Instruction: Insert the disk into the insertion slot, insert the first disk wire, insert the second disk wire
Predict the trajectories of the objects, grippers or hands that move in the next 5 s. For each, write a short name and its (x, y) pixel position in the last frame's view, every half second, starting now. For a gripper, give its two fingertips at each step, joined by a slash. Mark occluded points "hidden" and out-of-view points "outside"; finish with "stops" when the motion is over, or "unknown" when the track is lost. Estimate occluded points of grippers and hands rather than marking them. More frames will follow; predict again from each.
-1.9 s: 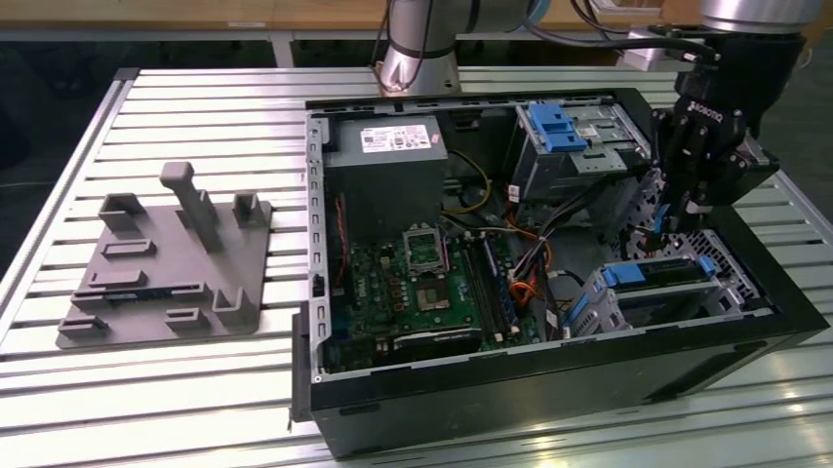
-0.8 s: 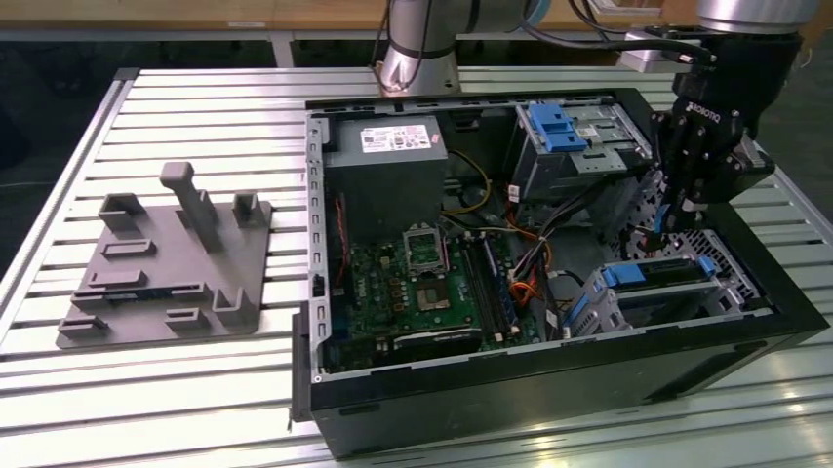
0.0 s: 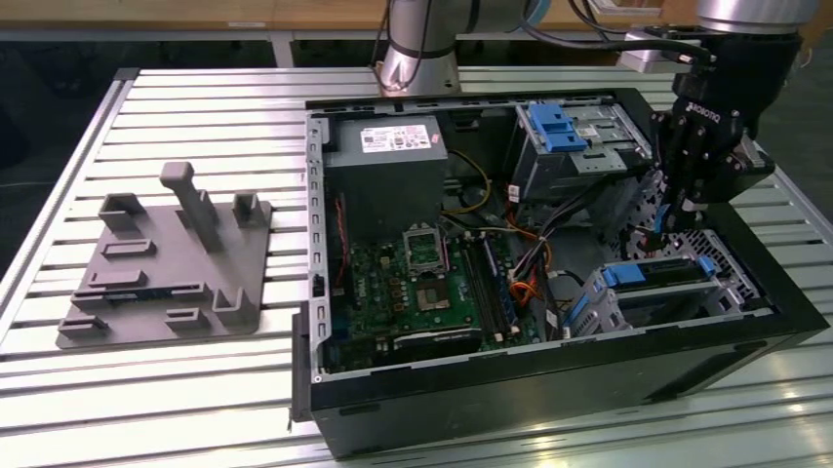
gripper: (667, 221)/(677, 230) (669, 223)/(675, 228) (670, 224)/(674, 227) (673, 224)/(677, 228) (671, 226)/(675, 229) (673, 229)/(677, 233) (675, 231)/(679, 235) (677, 234)/(681, 238) (675, 234)/(679, 238) (675, 234)/(679, 239) (678, 241)/(682, 246)

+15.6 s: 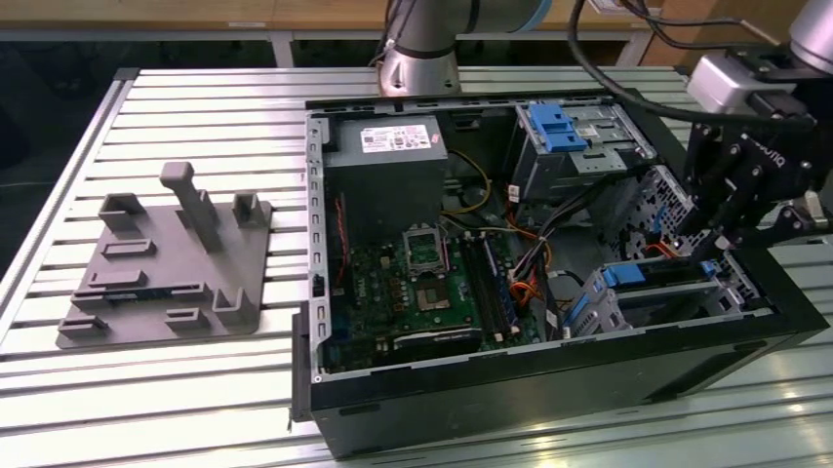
gripper: (687, 236)/(703, 257) (696, 225)/(713, 247) (696, 225)/(713, 246) (696, 225)/(713, 246) (696, 224)/(713, 246) (688, 213)/(705, 234) (678, 203)/(694, 222) (667, 204)/(683, 223) (662, 207)/(678, 226) (659, 211)/(675, 230) (657, 215)/(673, 234)

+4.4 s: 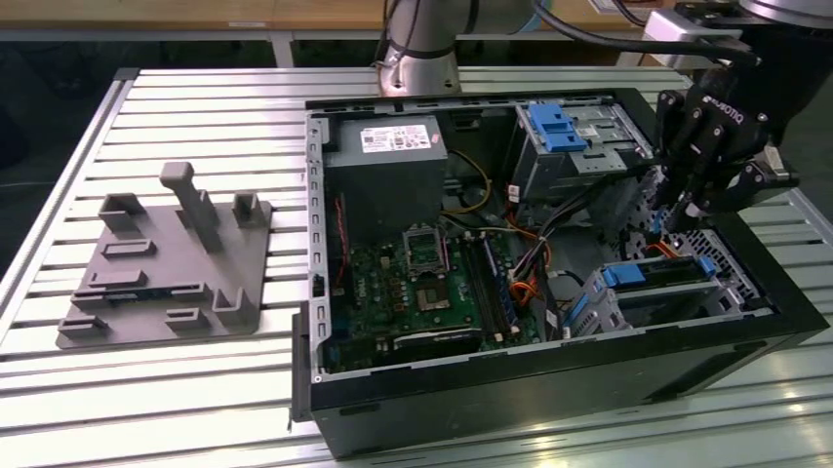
gripper: (660, 210)/(675, 229) (657, 214)/(673, 233) (654, 219)/(670, 238) (654, 222)/(670, 241) (652, 220)/(668, 237) (650, 221)/(667, 238) (648, 223)/(665, 240) stops

